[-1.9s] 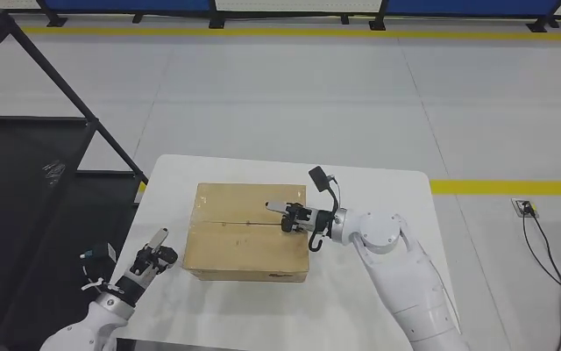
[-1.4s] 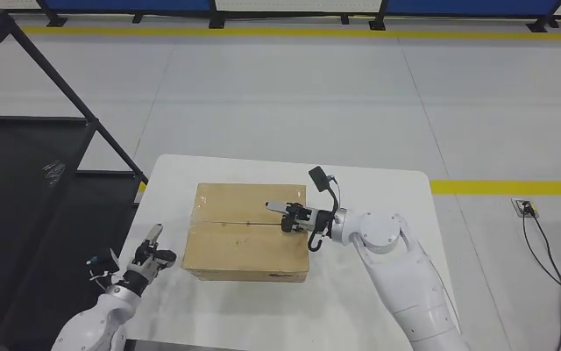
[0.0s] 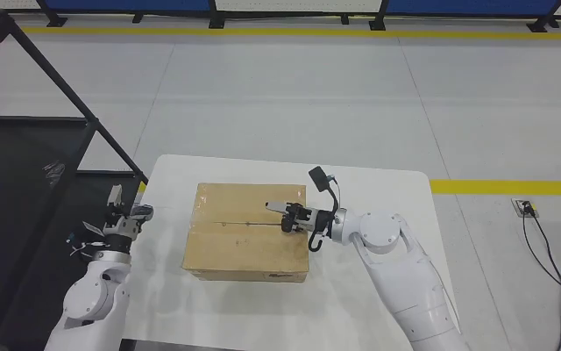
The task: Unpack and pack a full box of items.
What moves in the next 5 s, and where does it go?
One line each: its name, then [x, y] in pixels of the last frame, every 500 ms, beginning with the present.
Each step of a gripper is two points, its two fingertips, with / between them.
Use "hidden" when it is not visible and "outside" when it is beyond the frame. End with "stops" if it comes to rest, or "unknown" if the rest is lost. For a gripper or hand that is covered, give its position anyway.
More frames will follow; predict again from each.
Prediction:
clear packing tape: [143, 212] [145, 203] [155, 195] [188, 198] [202, 204] [210, 210] [217, 212] [224, 214] [231, 215] [236, 216] [242, 217]
robot's left gripper: [146, 208]/[114, 184] [137, 197]/[104, 177] [157, 188]/[135, 171] [189, 189]/[186, 175] [213, 192]/[222, 180] [231, 199]/[250, 191] [247, 203]/[270, 196] [261, 205]/[287, 200] [274, 208]/[304, 204] [285, 207]/[316, 203] [294, 207]/[326, 202]
robot's right gripper: [267, 203]/[285, 221] [267, 203]/[285, 221] [267, 203]/[285, 221] [270, 202]/[287, 221] [278, 205]/[293, 225] [293, 215]/[304, 231] [309, 218]/[316, 233] [320, 218]/[324, 235] [328, 218]/[329, 235] [337, 221]/[336, 237] [342, 222]/[340, 239]

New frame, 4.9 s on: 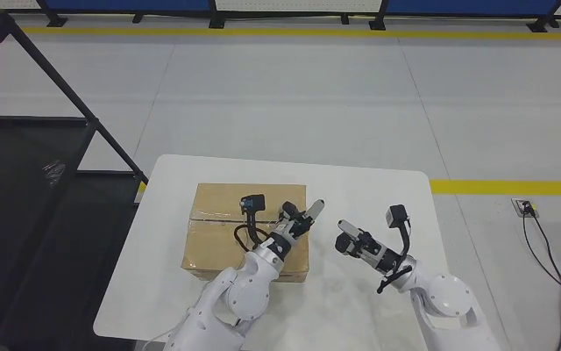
robot's left gripper: [291, 206]/[324, 202] [307, 211]/[342, 210] [308, 203]/[342, 204] [169, 201]/[167, 189] [133, 236]/[121, 215] [156, 241]/[153, 215] [170, 242]/[169, 218] [173, 242]/[171, 218] [164, 243]/[159, 218] [153, 246]/[144, 220] [157, 245]/[149, 219]
robot's right gripper: [341, 222]/[339, 239] [347, 220]/[344, 237] [360, 214]/[349, 228] [308, 199]/[311, 211] [272, 199]/[289, 214] [258, 198]/[276, 216] [234, 198]/[254, 217] [204, 197]/[228, 216] [179, 198]/[206, 219] [169, 199]/[196, 220] [177, 204]/[205, 223]

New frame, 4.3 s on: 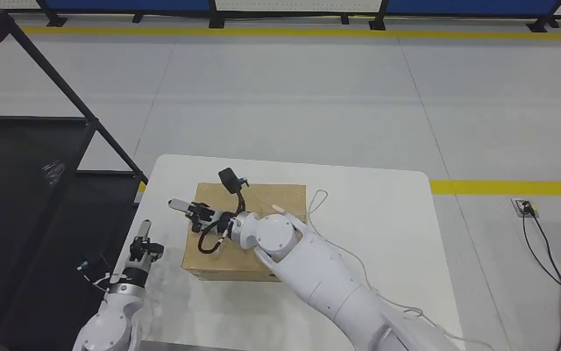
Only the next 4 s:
robot's left gripper: [154, 246]/[146, 220] [156, 246]/[147, 220] [159, 245]/[151, 219] [161, 244]/[153, 218] [163, 243]/[156, 217] [164, 242]/[158, 216] [167, 241]/[161, 215] [168, 241]/[163, 215] [152, 235]/[141, 210]
robot's right gripper: [170, 201]/[198, 221] [171, 202]/[200, 222] [192, 199]/[217, 219] [215, 202]/[239, 222] [250, 196]/[274, 218] [277, 195]/[296, 219] [300, 195]/[312, 221] [298, 197]/[310, 224] [341, 187]/[342, 215]

